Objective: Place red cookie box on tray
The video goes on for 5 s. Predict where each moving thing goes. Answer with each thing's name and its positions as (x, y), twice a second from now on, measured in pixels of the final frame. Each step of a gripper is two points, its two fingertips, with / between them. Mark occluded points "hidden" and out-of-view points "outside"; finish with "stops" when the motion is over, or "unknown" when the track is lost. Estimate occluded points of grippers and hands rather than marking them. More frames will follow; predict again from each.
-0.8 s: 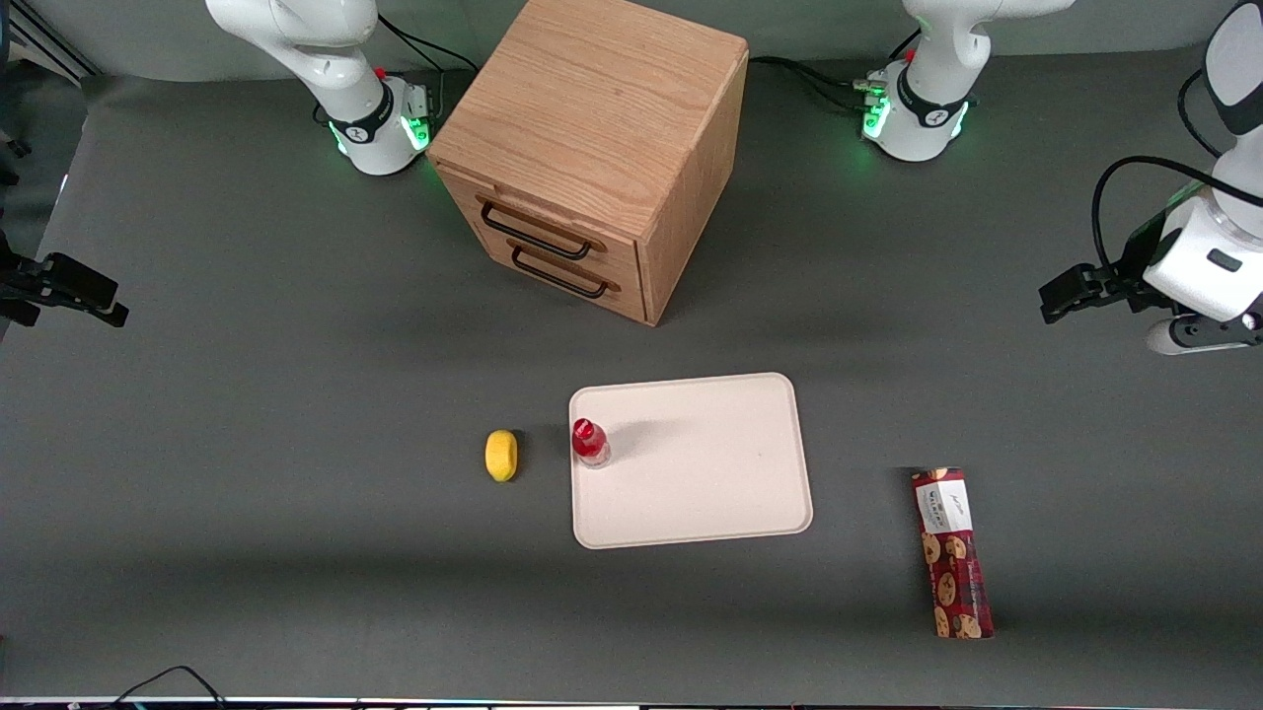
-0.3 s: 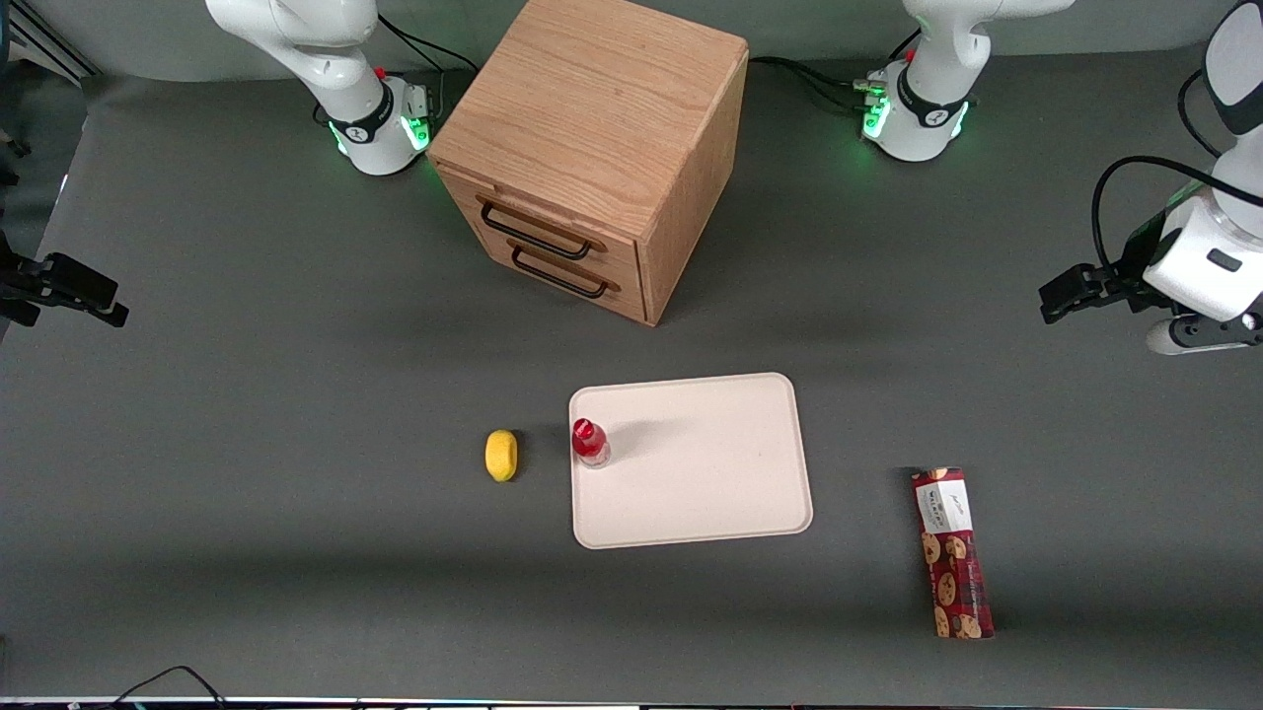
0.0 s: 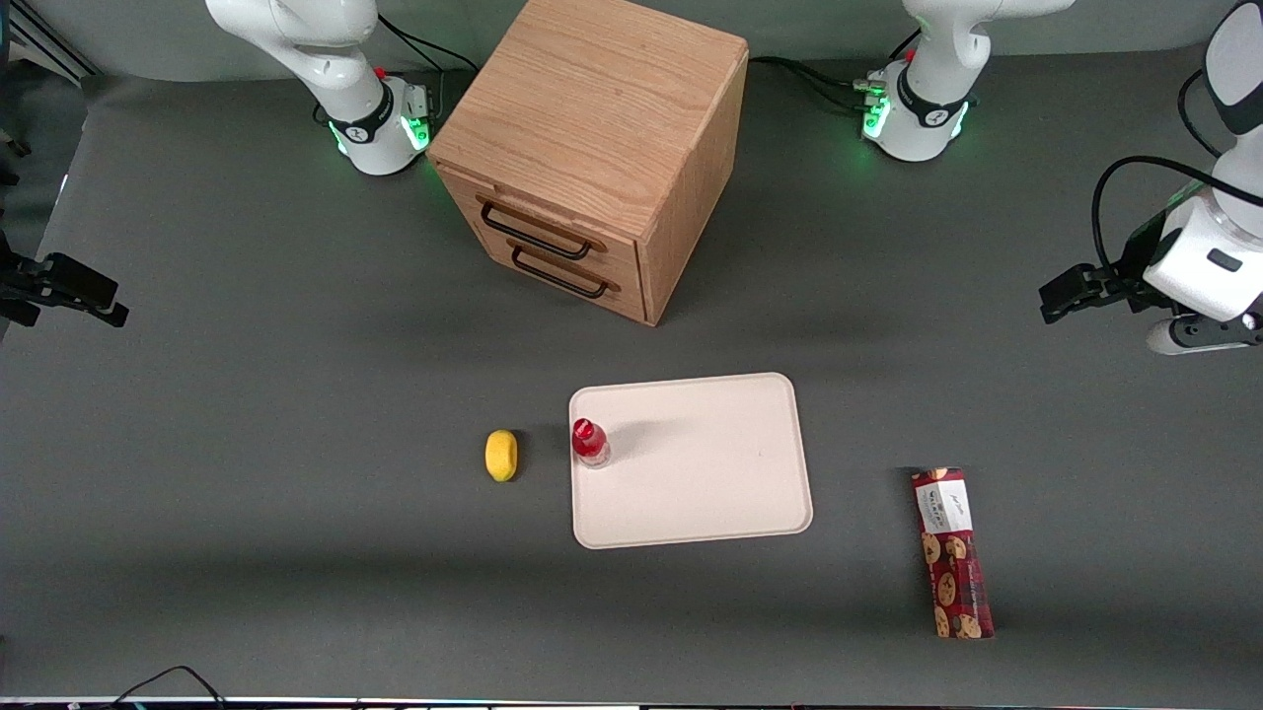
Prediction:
red cookie box: (951, 552) (951, 552) (951, 552) (951, 552) (951, 552) (951, 552) (951, 552) (949, 552) (977, 535) (1015, 488) (1024, 418)
gripper: (1046, 316)/(1126, 306) (1047, 319)/(1127, 309) (1003, 388)/(1080, 383) (960, 477)/(1029, 473) (929, 508)/(991, 507) (923, 528)/(983, 533) (915, 537)/(972, 543) (932, 543)/(950, 545) (947, 539)/(953, 540) (1003, 481)/(1011, 482) (1026, 402)/(1034, 402)

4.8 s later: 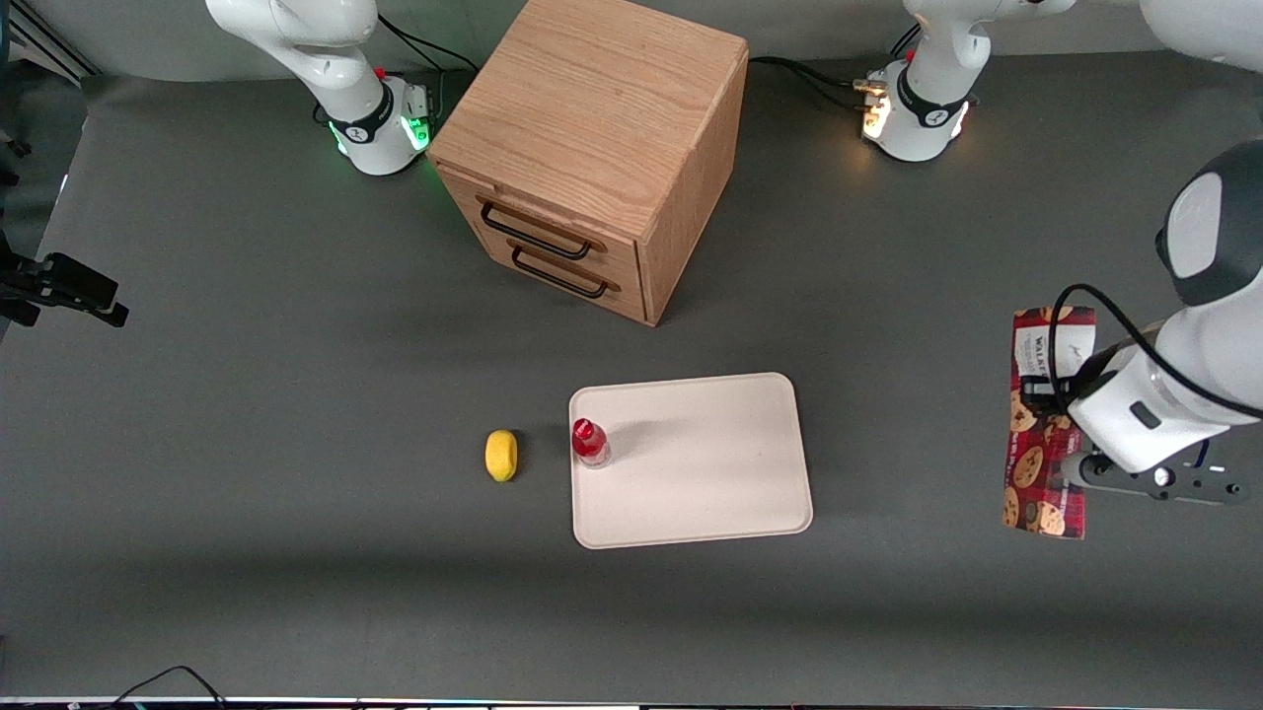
red cookie box: (1050, 422) (963, 408) (876, 395) (809, 390) (783, 412) (767, 426) stops
gripper: (1036, 409)/(1045, 410) (932, 398)/(940, 398) (835, 379)/(842, 378) (803, 385)/(809, 384) (775, 405)/(780, 404) (759, 426)/(764, 426) (749, 433)/(768, 431) (744, 450)/(799, 447) (798, 397)/(864, 398) (986, 319)/(1069, 315) (1042, 296)/(1126, 289)

